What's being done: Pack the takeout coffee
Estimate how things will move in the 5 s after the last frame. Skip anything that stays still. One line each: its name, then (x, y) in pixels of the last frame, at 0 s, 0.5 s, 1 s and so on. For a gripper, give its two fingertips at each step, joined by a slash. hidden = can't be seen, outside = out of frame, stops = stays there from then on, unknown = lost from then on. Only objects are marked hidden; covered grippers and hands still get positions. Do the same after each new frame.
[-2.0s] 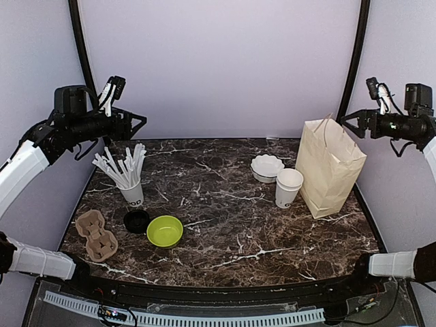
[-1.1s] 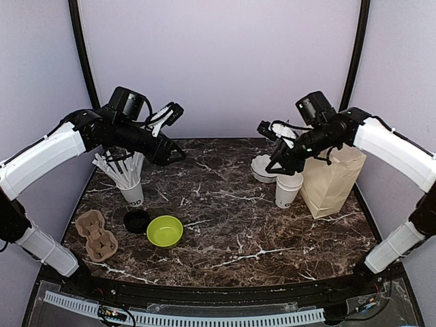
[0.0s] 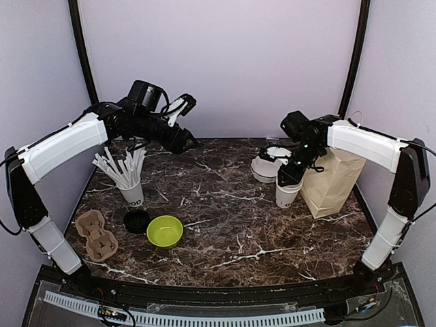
white paper cup: (288, 186) (288, 186) (287, 185) (288, 185) (272, 171) (252, 162) (245, 161) (243, 161) (242, 160) (245, 150) (245, 146)
white paper cup: (287, 189) (287, 189) (286, 188) (287, 189) (271, 175) (250, 165) (242, 164) (240, 164) (239, 162) (241, 153) (239, 152)
robot's left gripper: (184, 135)/(197, 145) (184, 135)/(197, 145) (183, 138)/(196, 148) (182, 138)/(195, 148) (185, 146)/(200, 161) (216, 149)/(227, 173) (225, 162)/(236, 184) (230, 164)/(239, 187) (231, 168)/(238, 186) (230, 161)/(238, 178) (227, 156)/(235, 172)
robot's right gripper: (281, 184)/(284, 180) (282, 188)/(286, 181) (282, 187)/(286, 181) (285, 187)/(286, 184) (278, 175)/(278, 175) (255, 157)/(255, 157) (250, 159)/(250, 159) (249, 158)/(250, 158) (249, 157)/(249, 157) (255, 147)/(255, 146) (260, 142)/(260, 141)

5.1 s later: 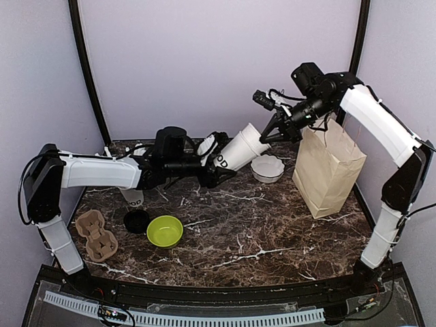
white paper cup: (245, 146) (267, 129) (262, 173) (263, 180) (265, 187) stops
white paper cup: (238, 151) (220, 162) (203, 121) (205, 123) (208, 126) (210, 127) (211, 126) (218, 127) (222, 150) (221, 159) (223, 169)
robot's left gripper: (226, 158)/(234, 174) (210, 168)/(217, 182) (196, 130)/(206, 144) (195, 125)/(206, 139) (199, 135)/(210, 149) (202, 138)/(212, 151) (204, 136)/(213, 149) (188, 133)/(205, 150) (159, 121)/(181, 134) stops
robot's right gripper: (263, 140)/(263, 140) (278, 124)/(278, 124) (266, 171)/(266, 171) (267, 188)/(268, 179) (268, 116)/(270, 106) (232, 130)/(232, 118) (226, 126)/(226, 123) (228, 127)/(228, 126) (225, 155)/(225, 155) (224, 163)/(224, 162) (224, 173)/(225, 164)

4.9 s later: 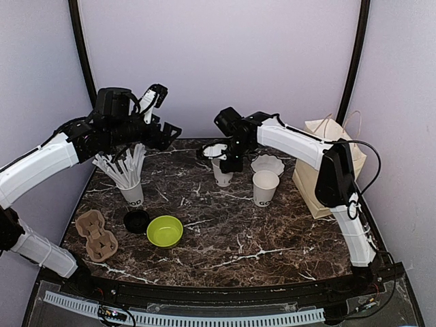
white paper cup: (265, 188) (265, 188) (265, 188) (264, 189) (250, 199) (241, 206) stops
black plastic cup lid: (137, 221) (137, 221) (137, 221) (137, 221) (137, 221) (137, 221) (137, 221) (137, 221) (137, 221) (137, 217) (143, 203)
robot's left gripper: (159, 120)/(180, 131) (169, 132)/(185, 142) (178, 154)/(191, 164) (179, 155)/(191, 165) (168, 181)/(177, 188) (152, 200)/(163, 206) (137, 218)/(148, 223) (136, 221)/(146, 226) (139, 223)/(146, 227) (140, 223)/(144, 225) (154, 206)/(155, 207)
robot's right gripper: (224, 173)/(225, 165) (237, 162)/(238, 150) (265, 190)/(265, 181) (265, 192)/(266, 190) (251, 206)/(251, 206) (246, 214)/(243, 203) (249, 208)/(246, 196) (249, 210)/(247, 199) stops

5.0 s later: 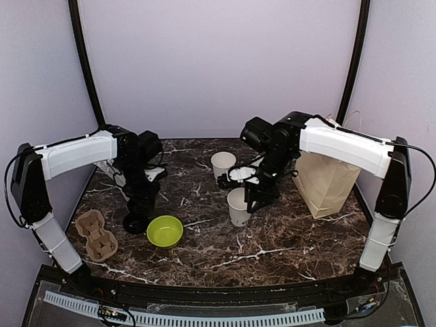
black plastic cup lid: (140, 206) (186, 163) (208, 125) (211, 117) (213, 112) (214, 112) (221, 121) (239, 153) (246, 181) (243, 189) (244, 192)
robot's left gripper: (151, 209)/(153, 209) (194, 164)/(195, 164) (212, 125)/(212, 125) (213, 111)/(213, 111) (213, 111)/(213, 111) (213, 111)/(213, 111) (212, 122)/(214, 121) (179, 136)/(197, 141) (177, 141)/(195, 147) (176, 142)/(194, 149) (176, 145)/(194, 151)
robot's right gripper: (249, 212)/(247, 202) (245, 160)/(245, 151) (229, 119)/(232, 117) (225, 107)/(225, 111) (218, 111)/(215, 117) (218, 110)/(214, 117) (221, 115)/(219, 119) (246, 161)/(251, 149) (250, 189)/(249, 174) (249, 196)/(247, 182) (249, 198)/(247, 183)

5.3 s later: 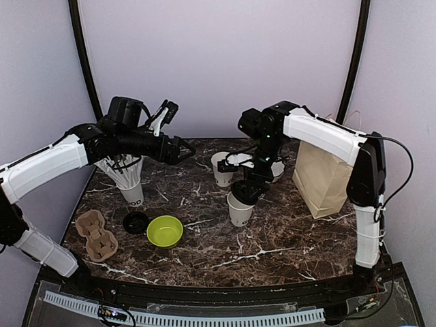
black plastic cup lid: (244, 193) (243, 194) (242, 196) (242, 197) (242, 197) (240, 198) (241, 199) (242, 199) (242, 200) stops
robot's left gripper: (176, 145)/(194, 152) (177, 147)/(195, 153) (181, 154)/(197, 158) (203, 189)/(214, 188) (214, 198)/(223, 195) (220, 197)/(227, 194) (222, 200)/(229, 197) (223, 199)/(229, 197) (224, 200)/(229, 198) (224, 202)/(227, 201) (222, 200)/(225, 199)
robot's right gripper: (249, 200)/(247, 185) (246, 202)/(245, 185) (245, 200)/(245, 179) (258, 179)/(265, 172) (255, 190)/(260, 187) (253, 192)/(259, 189) (253, 193)/(259, 190) (253, 193)/(258, 193) (253, 199)/(257, 200) (253, 198)/(256, 199) (254, 198)/(259, 198)

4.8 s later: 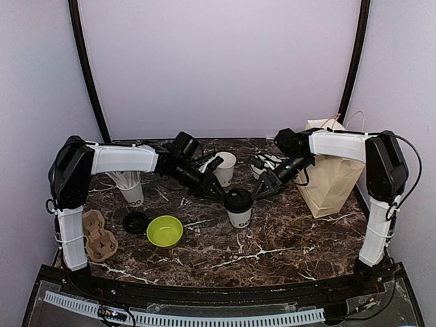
black plastic cup lid: (238, 200) (238, 200) (240, 200) (241, 200) (243, 191) (245, 195) (245, 194) (243, 194) (244, 195) stops
robot's left gripper: (222, 200)/(225, 199) (222, 200)/(225, 199) (224, 200)/(227, 199) (222, 200)/(226, 199) (216, 196)/(224, 195) (217, 192)/(224, 189) (218, 198)/(226, 193) (221, 202)/(228, 198) (222, 204)/(228, 199) (221, 205)/(228, 200) (223, 201)/(230, 196)
robot's right gripper: (253, 198)/(258, 198) (254, 198)/(258, 199) (255, 200)/(259, 201) (254, 197)/(258, 198) (248, 181)/(253, 181) (256, 175)/(262, 174) (261, 183)/(267, 182) (259, 188)/(265, 187) (257, 191)/(262, 191) stops

